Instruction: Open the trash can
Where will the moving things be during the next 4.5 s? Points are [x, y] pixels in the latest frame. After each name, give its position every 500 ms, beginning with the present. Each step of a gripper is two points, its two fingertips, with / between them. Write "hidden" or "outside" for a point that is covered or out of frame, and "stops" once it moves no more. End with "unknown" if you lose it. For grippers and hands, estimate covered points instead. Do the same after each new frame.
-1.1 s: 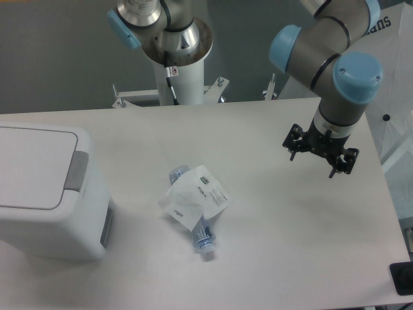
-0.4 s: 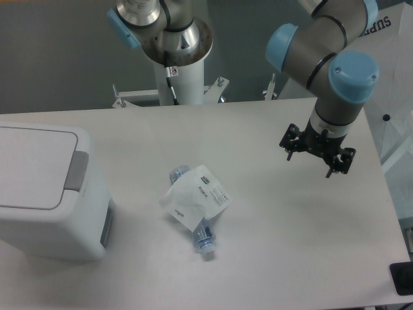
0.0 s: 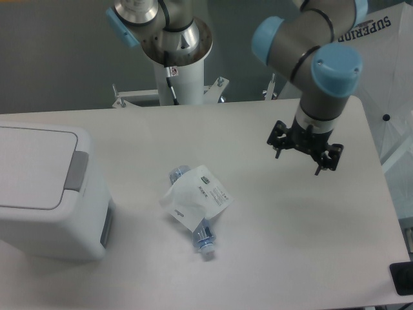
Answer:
gripper: [318, 170]/[281, 156] [291, 169]/[251, 158] [249, 170]/[202, 163] [182, 180]/[132, 168] [138, 184]/[88, 170] [128, 187]/[79, 172] [129, 190]/[81, 176] [129, 192]/[81, 177] [132, 191]/[83, 177] [177, 188]/[127, 175]

